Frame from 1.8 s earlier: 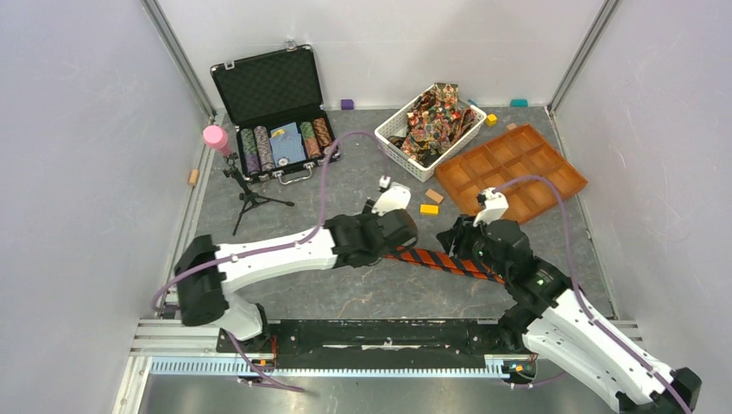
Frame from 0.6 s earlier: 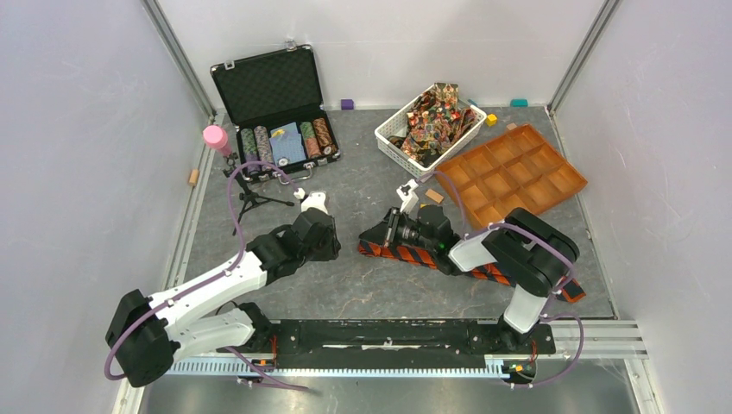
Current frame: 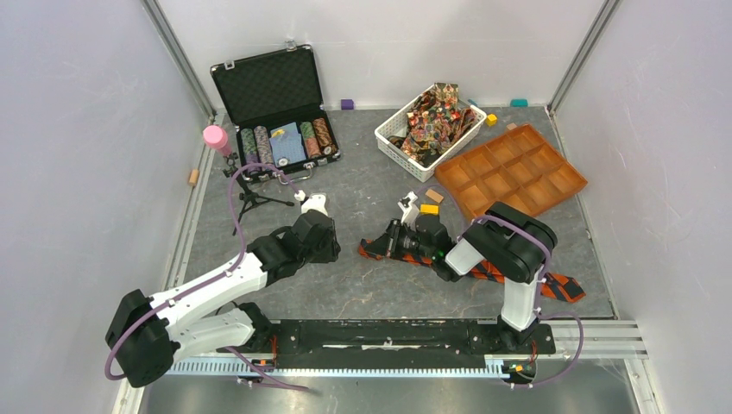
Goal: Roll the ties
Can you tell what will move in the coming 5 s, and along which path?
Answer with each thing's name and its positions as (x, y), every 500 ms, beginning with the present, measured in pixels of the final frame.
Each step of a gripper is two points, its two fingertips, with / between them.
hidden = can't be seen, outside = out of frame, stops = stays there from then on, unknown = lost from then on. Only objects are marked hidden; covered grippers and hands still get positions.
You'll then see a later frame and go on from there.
orange and navy striped tie: (471, 268) (471, 268) (460, 264) (458, 265) (457, 265) (457, 265) (457, 265) (457, 265) (457, 265) stops
robot's left gripper: (329, 247)/(338, 247) (329, 248)/(339, 248) (333, 232)/(348, 232) (345, 236)/(362, 236) (348, 237)/(364, 237) (352, 241)/(366, 241) (357, 246)/(371, 247) (361, 246)/(374, 248) (367, 245)/(374, 246) (368, 246)/(373, 247) (359, 242)/(363, 243)
robot's right gripper: (365, 248)/(365, 248) (366, 248)/(366, 248) (368, 232)/(368, 232) (385, 248)/(390, 248) (381, 251)/(388, 251) (378, 249)/(385, 249) (382, 248)/(387, 248) (382, 248)/(387, 248) (382, 248)/(387, 248) (386, 243)/(393, 243) (401, 244)/(406, 243)

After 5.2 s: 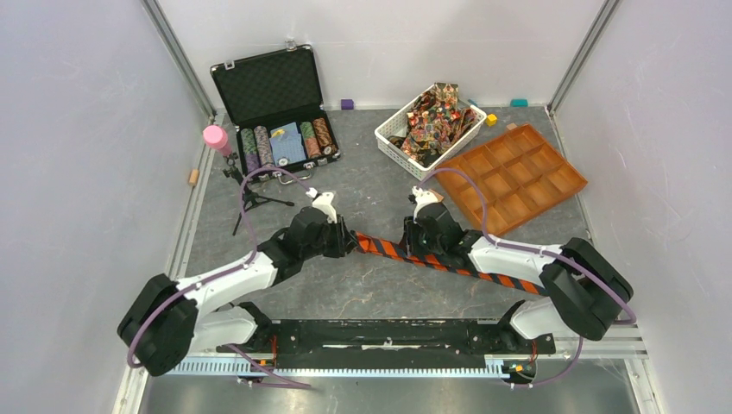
orange and navy striped tie: (451, 263) (436, 260) (428, 258) (430, 258) (433, 259) (435, 261) (436, 261) (437, 262) (437, 262) (435, 261) (426, 258)
robot's left gripper: (352, 242)/(357, 242) (331, 241)/(336, 241) (325, 233)/(329, 233) (323, 231)/(327, 232) (329, 234)/(333, 237) (337, 233)/(345, 240) (343, 238)/(351, 245) (350, 243)/(356, 248) (350, 241)/(359, 247) (350, 229)/(363, 235) (286, 211)/(314, 205)
robot's right gripper: (400, 245)/(406, 244) (401, 239)/(407, 237) (409, 240)/(416, 238) (416, 241)/(423, 238) (420, 240)/(429, 237) (422, 242)/(431, 239) (425, 241)/(435, 239) (429, 240)/(439, 238) (429, 242)/(442, 239) (429, 235)/(454, 229) (367, 240)/(387, 215)

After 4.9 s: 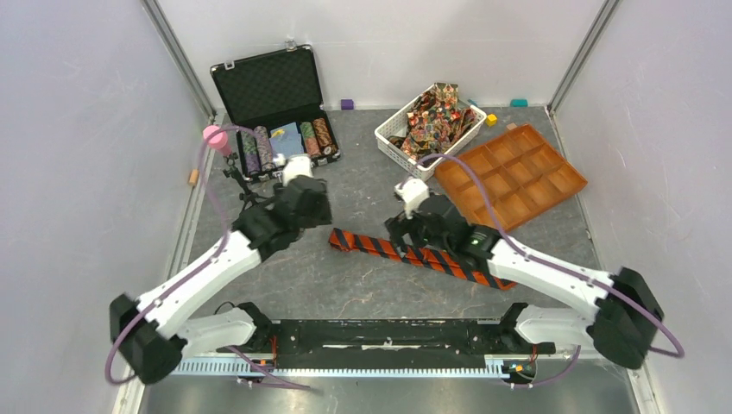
robot's left gripper: (301, 210)/(327, 207) (271, 229)/(299, 218) (260, 236)/(289, 222) (255, 236)/(284, 222) (255, 237)/(285, 223) (256, 237)/(285, 223) (256, 237)/(285, 224) (261, 240)/(290, 226) (267, 244)/(294, 230) (272, 241)/(299, 227) (298, 252)/(321, 242)
robot's right gripper: (391, 237)/(416, 217) (332, 249)/(344, 220) (331, 252)/(340, 224) (340, 252)/(350, 225) (339, 251)/(348, 226) (335, 243)/(340, 230) (335, 246)/(338, 237) (336, 271)/(338, 258) (336, 278)/(342, 252) (336, 235)/(355, 211) (369, 254)/(383, 247)

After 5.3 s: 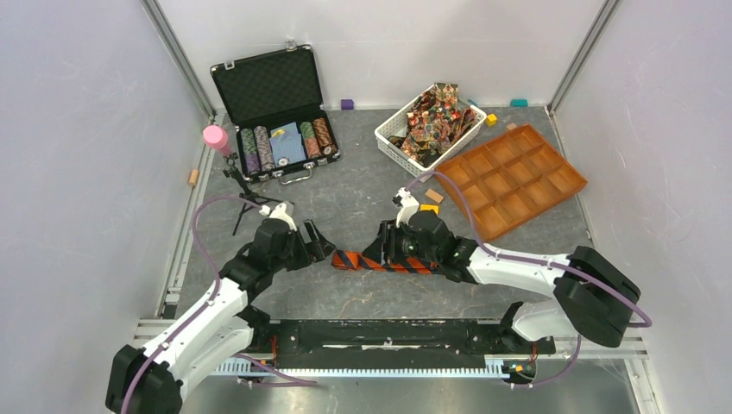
robot's left gripper: (311, 254)/(334, 247) (316, 257)/(336, 250) (319, 256)/(338, 250) (323, 259)/(342, 254) (325, 259)/(343, 255) (324, 250)/(344, 247) (331, 247)/(349, 248) (338, 244)/(352, 247) stops
robot's right gripper: (363, 253)/(374, 250) (355, 258)/(363, 257) (354, 260)/(359, 259) (355, 259)/(359, 259) (358, 255)/(362, 255) (360, 251)/(364, 251) (360, 251)/(365, 251) (359, 251)/(364, 251) (360, 250)/(364, 250) (360, 250)/(367, 250) (380, 247)/(384, 246)

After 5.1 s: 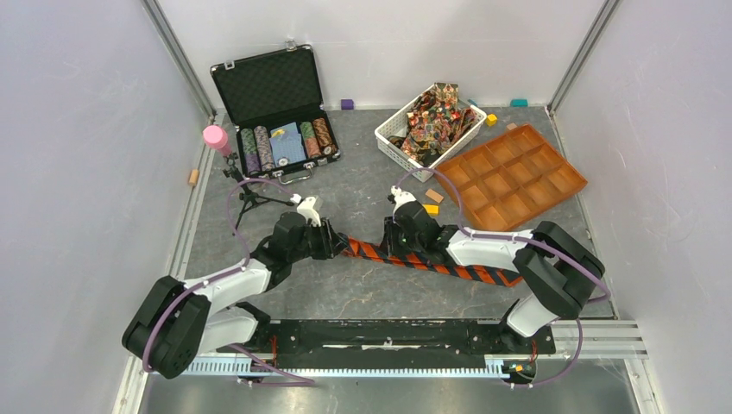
robot's left gripper: (341, 243)/(348, 243) (342, 245)/(348, 245) (343, 246)/(349, 246) (341, 240)/(347, 240) (338, 242)/(344, 244) (345, 243)/(350, 246) (348, 244)/(358, 253) (356, 247)/(368, 256) (365, 250)/(377, 259) (368, 251)/(381, 259) (361, 236)/(380, 244)
robot's right gripper: (381, 247)/(385, 246) (389, 254)/(392, 253) (395, 256)/(399, 255) (406, 246)/(411, 245) (420, 240)/(426, 239) (432, 237)/(440, 236) (439, 239)/(448, 238) (440, 240)/(449, 239) (441, 239)/(452, 238) (444, 240)/(455, 239) (436, 237)/(451, 235)

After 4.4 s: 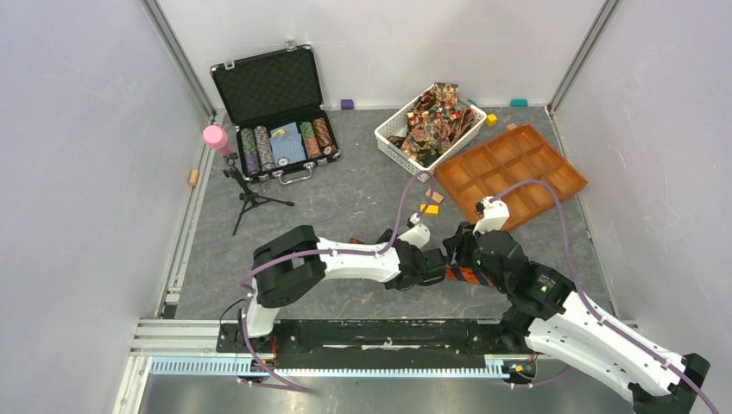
robot's left gripper: (368, 251)/(381, 259) (360, 236)/(380, 244) (325, 240)/(343, 240) (330, 241)/(347, 241) (333, 243)/(349, 243) (339, 250)/(355, 251) (344, 249)/(360, 251) (350, 249)/(365, 251) (352, 250)/(363, 251) (353, 247)/(361, 248) (344, 242)/(354, 244)
robot's right gripper: (444, 240)/(455, 239) (435, 237)/(451, 235) (395, 259)/(403, 258) (367, 256)/(373, 255) (365, 250)/(371, 250) (367, 248)/(372, 248) (369, 249)/(374, 249) (369, 249)/(374, 249) (367, 251)/(371, 251) (370, 247)/(377, 247) (396, 249)/(403, 248)

